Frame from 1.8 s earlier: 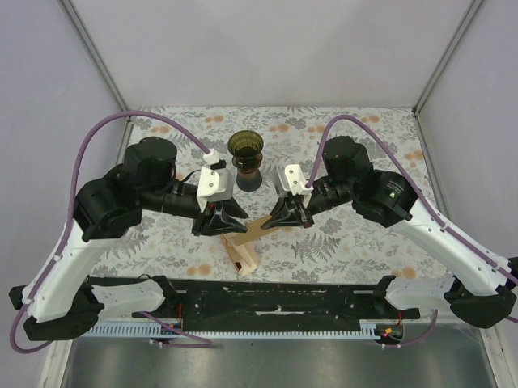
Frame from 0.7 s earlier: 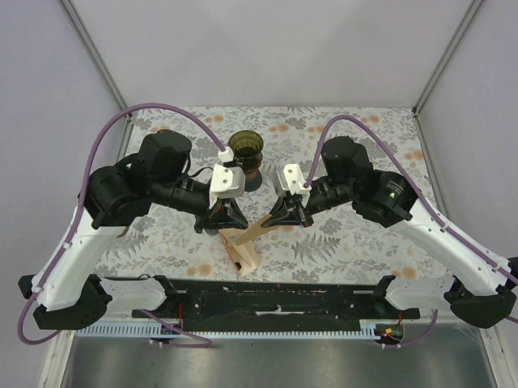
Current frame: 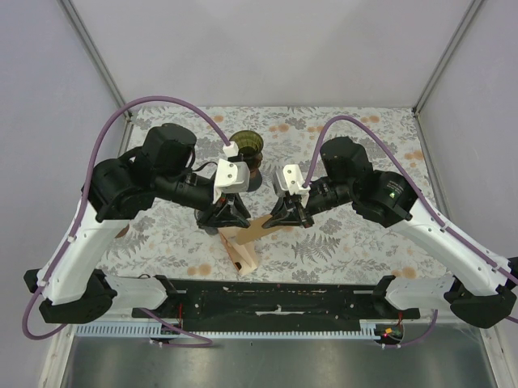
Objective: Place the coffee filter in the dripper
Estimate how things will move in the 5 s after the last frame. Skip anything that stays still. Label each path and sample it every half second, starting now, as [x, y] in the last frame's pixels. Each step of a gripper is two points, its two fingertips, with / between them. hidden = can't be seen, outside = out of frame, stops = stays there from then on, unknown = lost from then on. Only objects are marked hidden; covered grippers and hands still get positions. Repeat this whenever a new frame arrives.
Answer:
brown paper coffee filter: [256, 230] [256, 230] [257, 229] [256, 226] [255, 223] [253, 220] [246, 194] [224, 152] [215, 141] stops
left gripper: [248, 226]/[251, 217] [248, 225]/[250, 221] [245, 220]/[248, 218] [244, 218]/[247, 216] [242, 216]/[245, 214] [241, 216]/[245, 212] [233, 197]/[238, 192] [216, 171]/[220, 168] [211, 165]/[215, 164] stops
right gripper: [262, 228]/[265, 225] [262, 228]/[265, 225] [263, 228]/[265, 225] [262, 225]/[264, 222] [260, 221]/[262, 218] [258, 219]/[260, 215] [257, 200]/[263, 181] [236, 171]/[255, 146] [219, 157]/[234, 145] [218, 146]/[229, 139] [222, 141]/[229, 137]

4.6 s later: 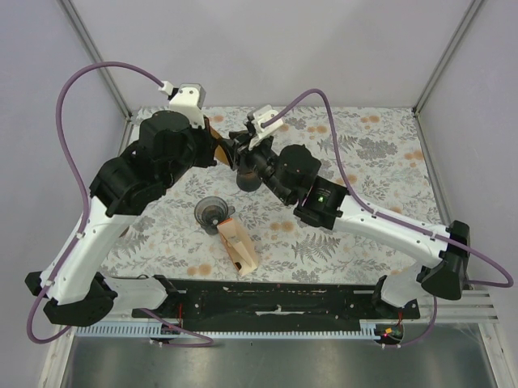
brown paper coffee filter: [218, 144] [219, 141] [225, 144] [228, 147] [236, 147] [246, 147] [249, 147] [245, 142] [244, 138] stops
left gripper: [211, 165]/[216, 163] [211, 165]/[216, 163] [209, 166]/[213, 162] [212, 168]/[217, 164] [217, 167]/[223, 162] [229, 154]/[234, 151] [236, 155]/[242, 152] [231, 152]/[236, 150] [228, 149]/[232, 148] [230, 150]/[234, 149] [232, 149]/[236, 147]
right gripper: [219, 142]/[230, 136] [223, 141]/[228, 137] [232, 137]/[236, 134] [230, 135]/[235, 132] [237, 131]/[241, 128] [247, 139]/[250, 136] [249, 141]/[253, 140] [248, 140]/[251, 138] [249, 139]/[253, 136] [256, 131]/[259, 129] [254, 131]/[257, 129]

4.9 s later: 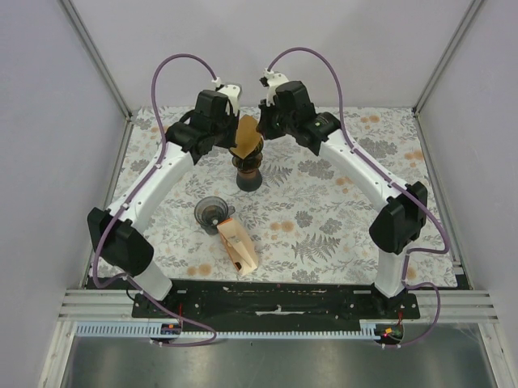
right gripper: [257, 132]/[261, 129] [247, 129]/[250, 127] [248, 142]/[251, 140] [244, 149]/[248, 148] [243, 151]/[247, 150] [246, 152]/[250, 151] [241, 135]/[251, 139] [252, 163]/[272, 168] [244, 165]/[259, 166] [242, 167]/[255, 167] [247, 147]/[269, 152]

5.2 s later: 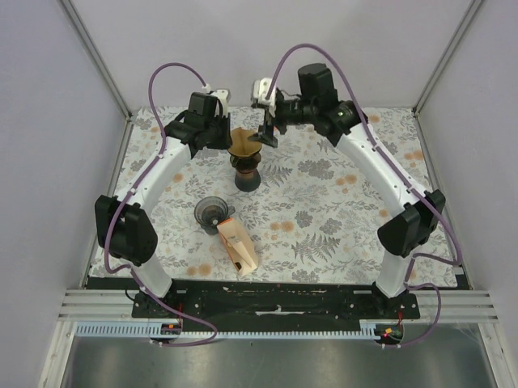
left gripper: [227, 148]/[231, 146] [229, 149]/[234, 147] [230, 150]/[235, 147] [231, 149]/[236, 146] [229, 149]/[234, 146] [228, 149]/[234, 146] [228, 149]/[237, 146] [228, 144]/[237, 140] [216, 141]/[226, 135] [170, 149]/[180, 143] [168, 186]/[179, 182]
right gripper: [248, 138]/[275, 145] [244, 136]/[262, 140] [244, 138]/[251, 140] [243, 136]/[247, 137] [242, 135]/[246, 136] [242, 136]/[249, 137] [245, 131]/[265, 137] [247, 128]/[269, 135] [248, 136]/[269, 144] [276, 173]/[298, 187] [311, 196]/[323, 214]

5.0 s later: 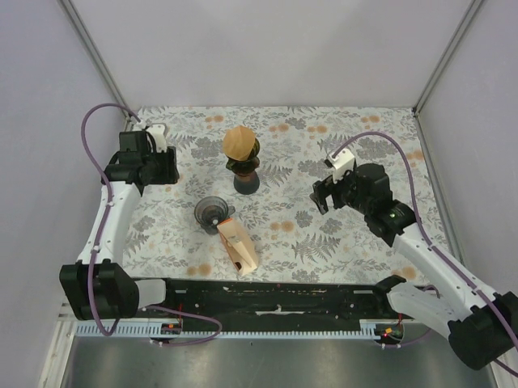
glass carafe with brown collar: hidden hidden hidden [115, 226] [115, 226] [116, 199] hidden hidden hidden [297, 224] [297, 224]
left gripper: [168, 183]/[178, 179] [173, 211]/[185, 206] [169, 210]/[180, 209] [134, 207]/[146, 208] [121, 216]/[129, 215] [120, 198]/[126, 196] [208, 153]/[214, 150] [280, 223]/[281, 218] [286, 232]/[287, 222] [269, 206]/[298, 194] [178, 183]/[196, 180]
right gripper: [312, 196]/[323, 213] [310, 204]/[324, 221] [308, 206]/[323, 224] [307, 207]/[322, 225] [307, 208]/[321, 226] [307, 206]/[322, 222] [333, 184]/[341, 203] [369, 170]/[366, 198] [369, 170]/[365, 199] [359, 181]/[361, 200] [355, 183]/[359, 200]

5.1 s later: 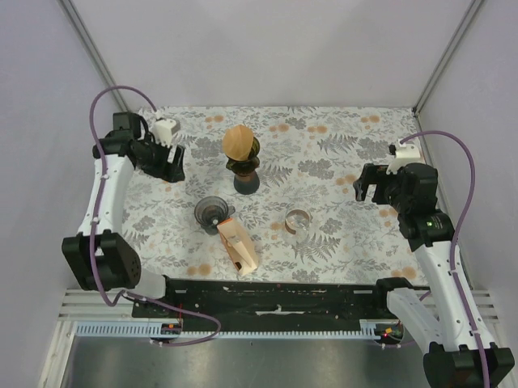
grey transparent dripper: [212, 213] [212, 213] [201, 205] [167, 154] [218, 173] [222, 183] [235, 185] [293, 195] [297, 203] [300, 207] [300, 207]
left gripper: [168, 181]/[184, 179] [195, 201]/[206, 204] [189, 200]/[194, 201] [153, 155]/[157, 152] [206, 171]/[210, 167] [211, 178]/[215, 175] [213, 180]/[221, 176] [202, 185]/[225, 174] [202, 188]/[225, 176] stops
right gripper: [355, 183]/[359, 200] [354, 185]/[358, 202] [353, 185]/[357, 202] [340, 173]/[351, 193] [244, 184]/[262, 204] [224, 174]/[240, 195] [243, 170]/[248, 175] [300, 183]/[305, 187] [303, 191]/[309, 194] [302, 196]/[315, 198] [301, 178]/[318, 184]

